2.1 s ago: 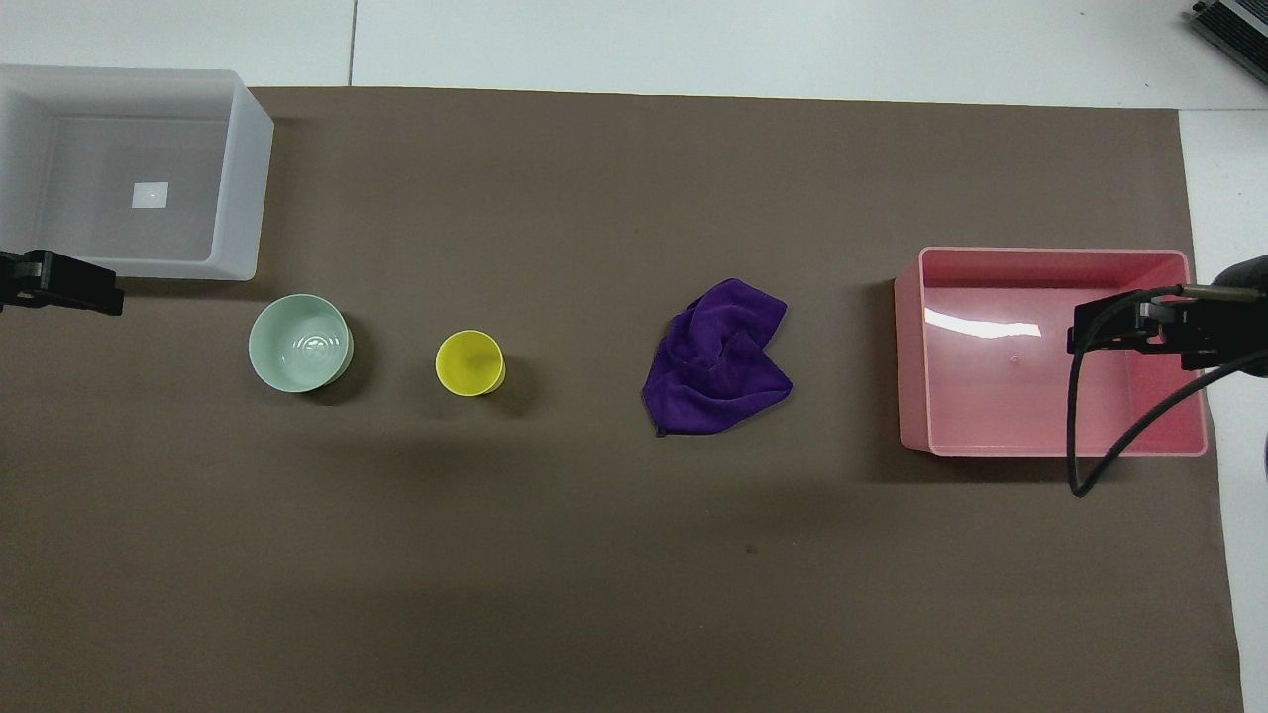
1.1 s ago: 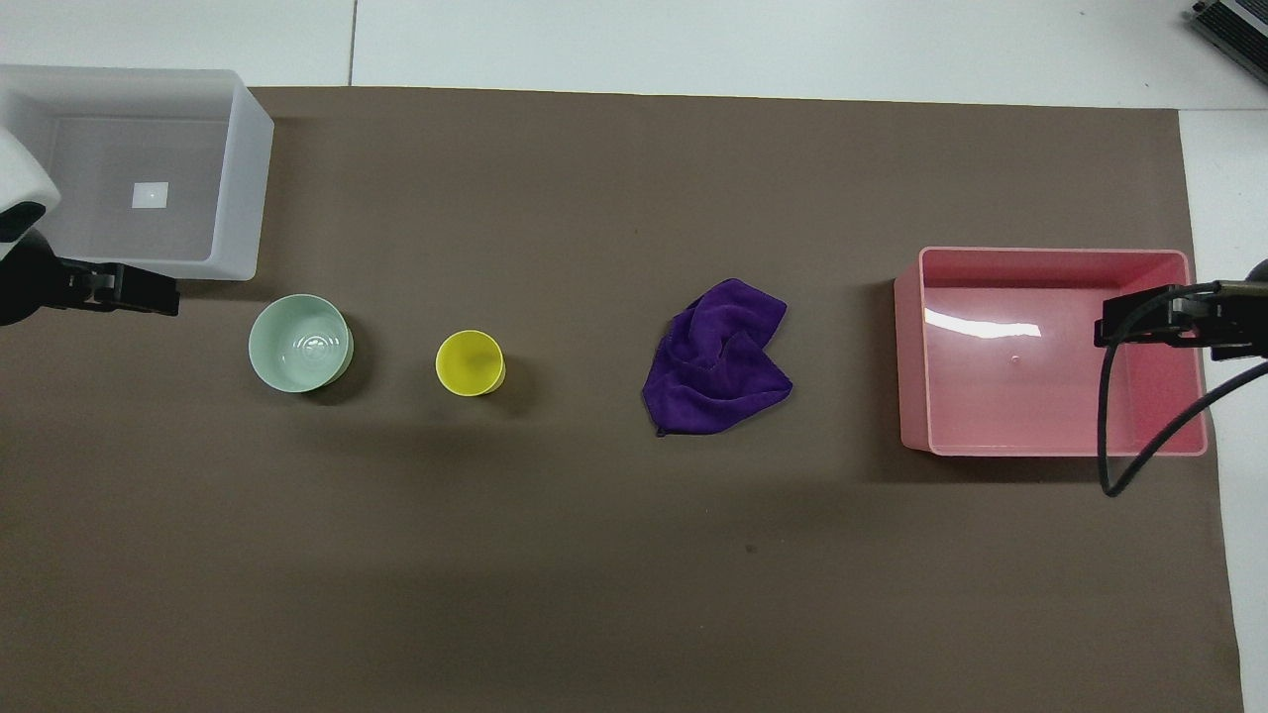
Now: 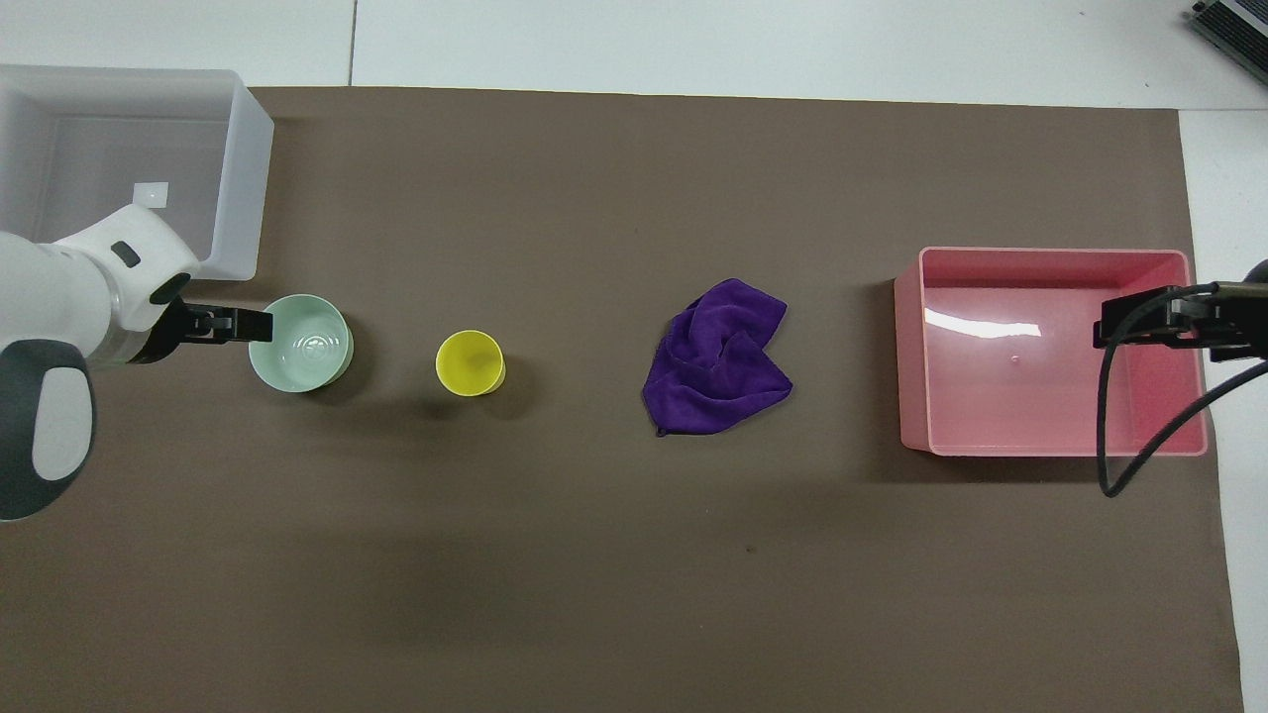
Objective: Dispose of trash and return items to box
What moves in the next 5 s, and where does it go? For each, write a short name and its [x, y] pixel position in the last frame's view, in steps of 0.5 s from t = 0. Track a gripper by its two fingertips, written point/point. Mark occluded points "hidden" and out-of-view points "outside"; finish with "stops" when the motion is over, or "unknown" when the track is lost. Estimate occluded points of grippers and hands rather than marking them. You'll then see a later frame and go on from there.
pale green bowl: [301, 343] [301, 343] [301, 343] [313, 343] [303, 321] [226, 267] [88, 165] [88, 137] [120, 152] [131, 164] [149, 180]
robot's left gripper: [291, 326]/[214, 326] [290, 326]/[216, 328] [302, 330]/[231, 332] [281, 331]/[264, 332] [259, 318]/[257, 318] [157, 237]/[154, 237] [19, 166]/[16, 166] [51, 149]/[49, 150] [73, 167]/[71, 168] [101, 185]/[98, 185] [101, 170]/[50, 180]
robot's right gripper: [1209, 351]/[1101, 337] [1209, 351]/[1100, 337] [1208, 352]/[1099, 338] [1207, 352]/[1099, 338] [1207, 353]/[1099, 338] [1206, 353]/[1098, 339] [1205, 354]/[1097, 340] [1204, 354]/[1096, 340] [1201, 355]/[1094, 341] [1123, 338]/[1020, 329] [917, 302]/[830, 296]

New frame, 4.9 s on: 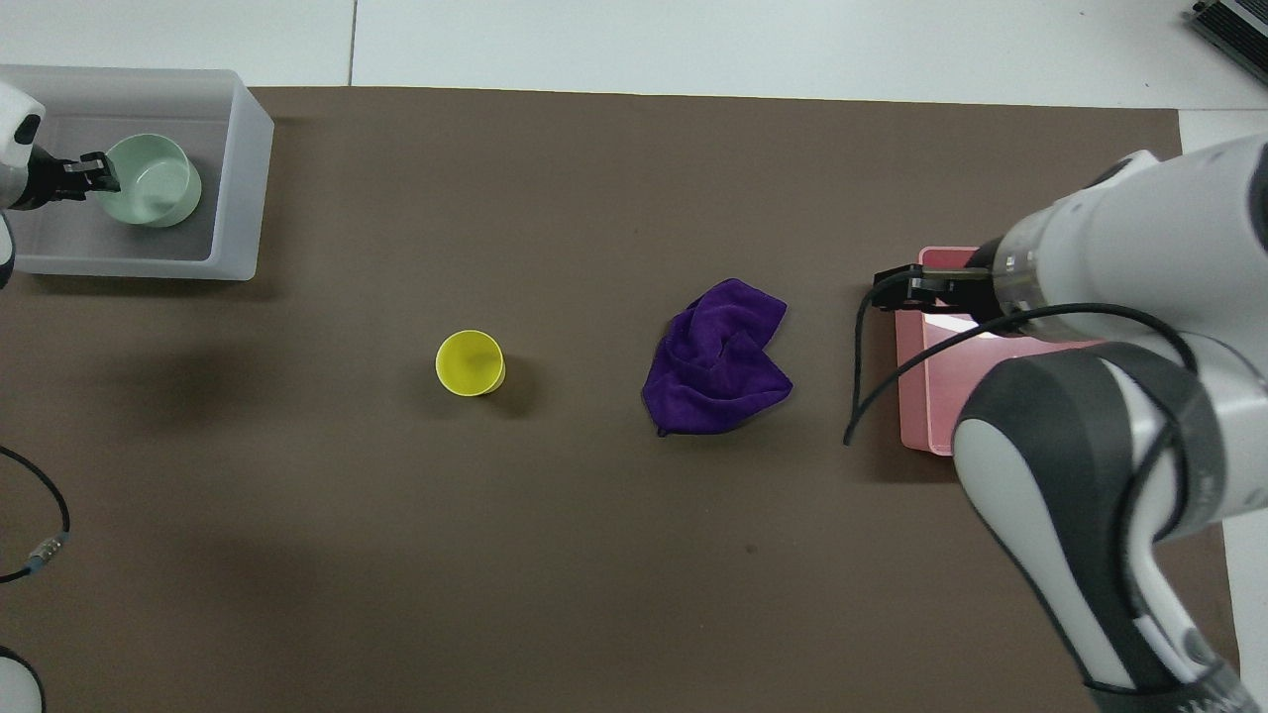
yellow cup: [470, 362] [470, 362] [470, 362] [470, 362] [470, 362] [470, 362] [470, 362] [429, 325] [360, 290] [120, 182] [85, 158]
purple cloth: [717, 358] [717, 358] [717, 358] [717, 358] [720, 358] [726, 357] [744, 353] [825, 344] [890, 342] [1082, 339] [1068, 353]
robot's left gripper: [104, 178]/[72, 186] [82, 153]/outside [175, 230]/[83, 231] [339, 286]/[258, 274] [427, 329]/[351, 312] [464, 343]/[393, 327] [457, 344]/[432, 339] [416, 323]/[411, 323] [256, 238]/[251, 238] [63, 175]/[58, 176] [44, 158]/[39, 159]
robot's right gripper: [971, 308]/[880, 299] [801, 309]/[723, 311] [759, 333]/[688, 341] [755, 348]/[689, 360] [729, 354]/[712, 357] [736, 348]/[733, 348] [763, 333]/[760, 333] [842, 320]/[838, 319] [1002, 288]/[998, 288] [1141, 306]/[1138, 306] [1096, 339]/[1093, 339]

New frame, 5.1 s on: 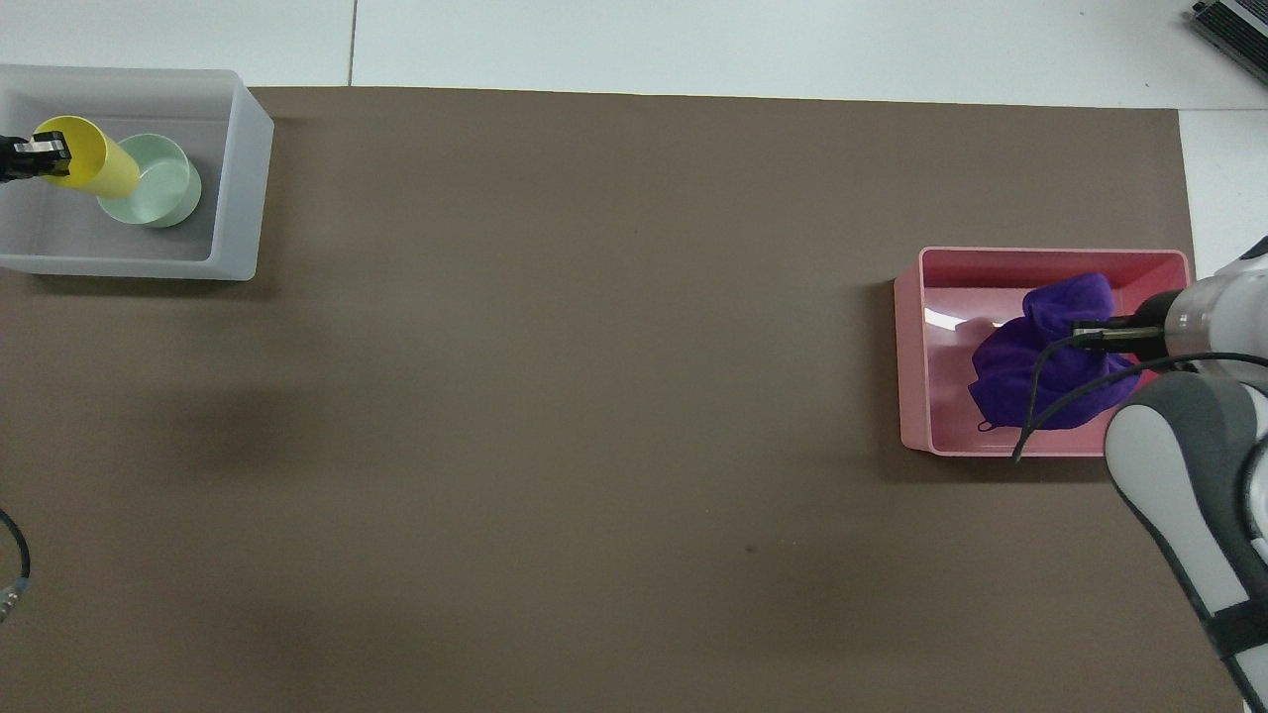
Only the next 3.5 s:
yellow cup: [87, 156] [103, 162] [128, 179] stops
purple cloth: [1056, 356] [1030, 358] [1005, 370] stops
robot's left gripper: [55, 162]/[51, 163] [96, 181]/[92, 182] [96, 181]/[88, 183] [107, 156]/[42, 175] [150, 156]/[64, 166] [168, 255]/[74, 260] [126, 287]/[22, 292] [105, 307]/outside
robot's right gripper: [1078, 343]/[1075, 343] [1043, 351]/[1040, 351] [1032, 359]/[1013, 358] [1064, 342]/[989, 338] [1056, 339]/[970, 330] [1144, 332]/[1038, 321] [1193, 343]/[1081, 327] [1208, 340]/[1096, 333]

